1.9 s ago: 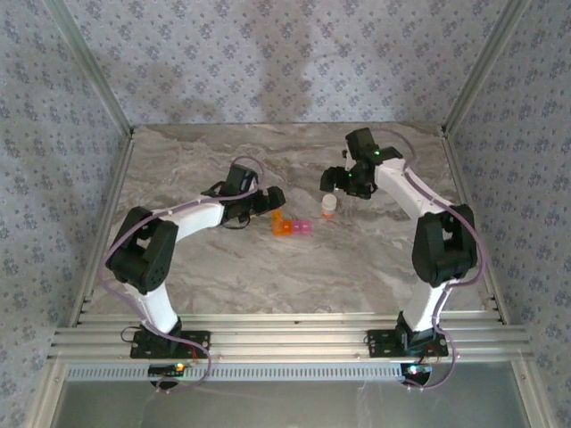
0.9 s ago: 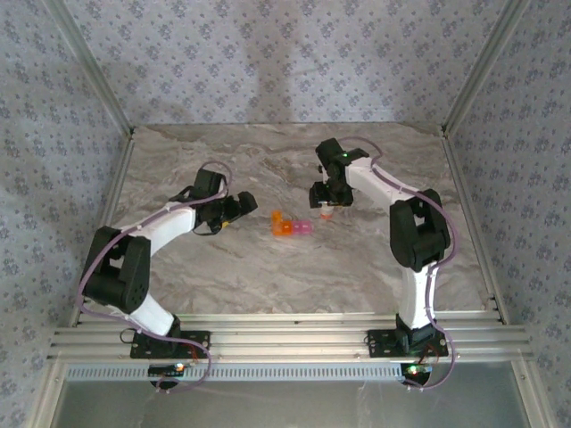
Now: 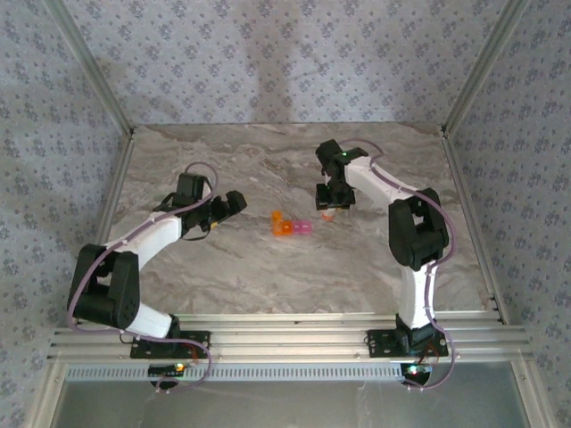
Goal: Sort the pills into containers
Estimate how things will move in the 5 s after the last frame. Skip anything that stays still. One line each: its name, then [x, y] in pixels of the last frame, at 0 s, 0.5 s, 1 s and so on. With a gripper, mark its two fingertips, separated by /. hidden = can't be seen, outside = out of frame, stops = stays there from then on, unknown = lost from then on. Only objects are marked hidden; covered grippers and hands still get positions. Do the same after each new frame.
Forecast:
white pill bottle with orange label: [328, 209] [319, 177] [312, 171] [304, 176] [296, 181] [290, 185] [290, 186] [291, 178] stops
white bottle cap: [329, 202] [323, 169] [319, 163] [311, 167] [303, 171] [297, 175] [297, 175] [296, 167] stops
robot's left gripper: [221, 218]/[243, 204] [232, 196]/[255, 195] [267, 183]/[284, 201] [285, 181]/[296, 202] [289, 176]/[298, 194] [293, 177]/[300, 191] [295, 182]/[300, 192] [293, 176]/[299, 184] stops
robot's right gripper: [324, 209]/[335, 208] [317, 176]/[329, 177] [310, 167]/[322, 168] [300, 178]/[312, 179] [293, 181]/[305, 182] [290, 182]/[302, 183] [290, 184]/[301, 185] [311, 173]/[327, 180] [313, 160]/[331, 170] [300, 155]/[319, 165] [292, 160]/[309, 168]

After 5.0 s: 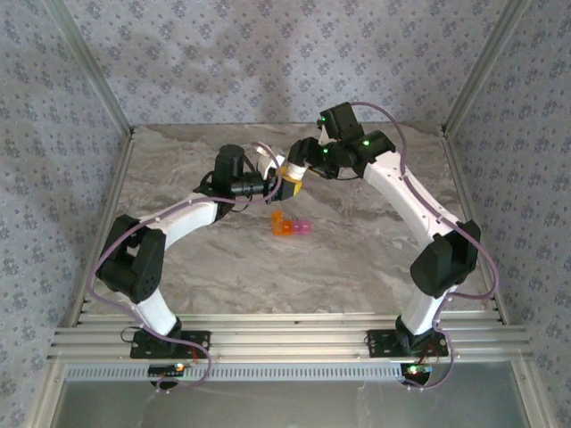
robot's right gripper: [292, 160]/[308, 168] [294, 164]/[304, 168] [294, 157]/[308, 160] [308, 148]/[323, 157] [293, 153]/[309, 162] [293, 156]/[302, 161] [297, 159]/[310, 162] [307, 157]/[321, 163] [298, 146]/[314, 156] [288, 151]/[304, 160] [290, 156]/[300, 160]

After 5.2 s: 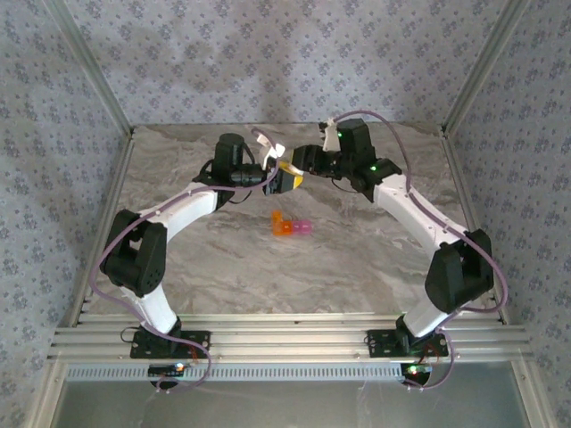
robot's right gripper: [292, 158]/[301, 161] [297, 156]/[313, 161] [298, 144]/[314, 152] [291, 149]/[306, 157] [294, 149]/[301, 152] [302, 148]/[307, 150] [301, 143]/[315, 149] [306, 143]/[323, 156] [291, 144]/[308, 156] [290, 145]/[305, 155] [291, 148]/[300, 154]

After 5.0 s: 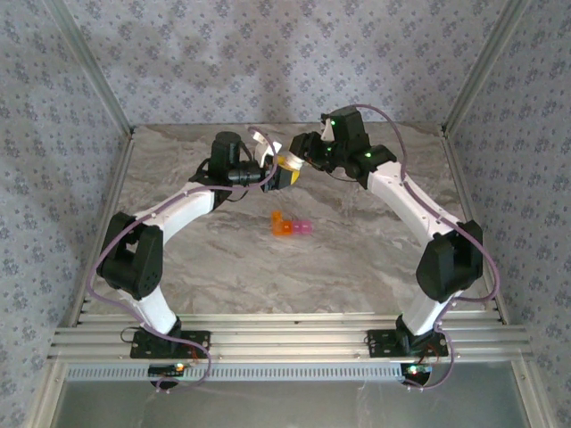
white pill bottle with orange label: [290, 166] [288, 165] [286, 163] [283, 164] [276, 169] [271, 170] [268, 175] [264, 180] [259, 196] [255, 216] [262, 223]
white bottle cap: [298, 152] [314, 163] [331, 174] [346, 195] [352, 221] [355, 226] stops
robot's left gripper: [292, 166]/[297, 173] [296, 163]/[299, 168] [293, 163]/[296, 168] [285, 166]/[289, 171] [277, 170]/[283, 176] [274, 170]/[279, 176] [270, 177]/[276, 182] [265, 180]/[272, 186] [254, 205]/[262, 210] [257, 217]/[264, 221] [264, 226]/[271, 230]
robot's right gripper: [291, 148]/[300, 154] [295, 139]/[302, 141] [317, 141]/[323, 143] [344, 193]/[354, 196] [351, 215]/[362, 217] [350, 221]/[364, 224] [345, 212]/[366, 219] [338, 204]/[359, 212] [325, 212]/[346, 218] [316, 220]/[336, 225] [309, 217]/[328, 222]

